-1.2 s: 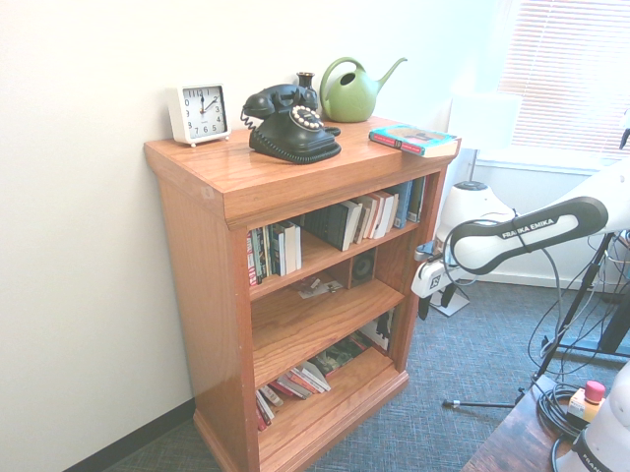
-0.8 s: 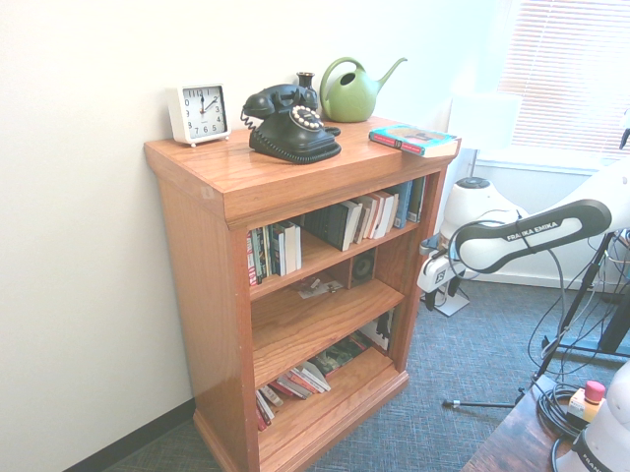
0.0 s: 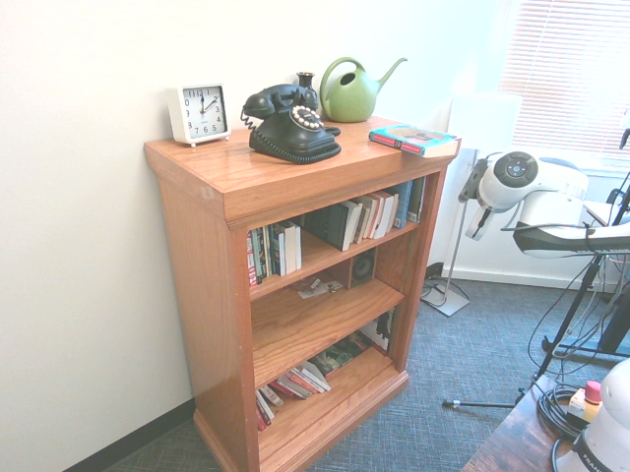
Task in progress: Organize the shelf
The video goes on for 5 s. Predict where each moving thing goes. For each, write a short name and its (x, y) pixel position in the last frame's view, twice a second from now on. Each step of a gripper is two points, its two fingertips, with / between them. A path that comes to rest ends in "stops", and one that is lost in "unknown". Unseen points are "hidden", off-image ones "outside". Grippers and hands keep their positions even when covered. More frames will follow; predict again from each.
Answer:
teal and red book: (414, 141) (414, 141) (414, 141) (414, 141) (414, 141) (414, 141) (414, 139) (417, 135) (437, 126) (469, 147) (445, 201)
robot gripper: (482, 218)/(502, 196) (466, 198)/(480, 173) (450, 179)/(458, 152) (429, 167)/(436, 141) (424, 159)/(430, 135) (424, 156)/(428, 139) (424, 150)/(426, 143) (426, 147)/(430, 139) (446, 137)/(451, 130) (479, 151)/(486, 146) (461, 206)/(468, 201)

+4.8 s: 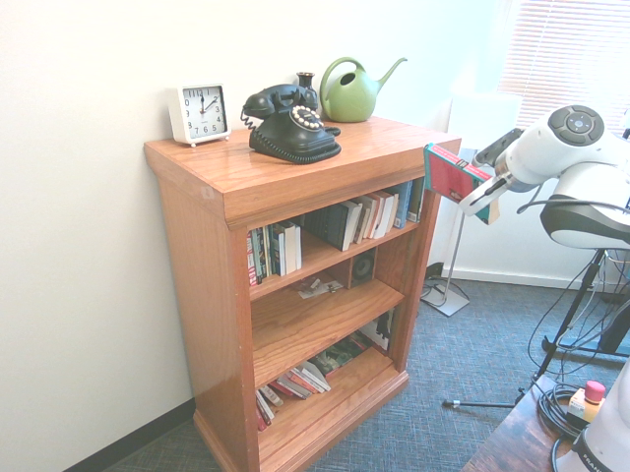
teal and red book: (461, 183) (422, 229) (391, 256) (372, 262) (354, 260) (342, 253) (333, 249) (324, 246) (316, 243) (306, 239) (304, 238)
robot gripper: (476, 186)/(483, 181) (438, 236)/(445, 231) (408, 264)/(415, 259) (388, 268)/(395, 263) (370, 265)/(377, 260) (357, 257)/(364, 252) (347, 255)/(354, 250) (336, 254)/(343, 249) (326, 250)/(333, 246) (315, 245)/(322, 240) (312, 245)/(321, 238)

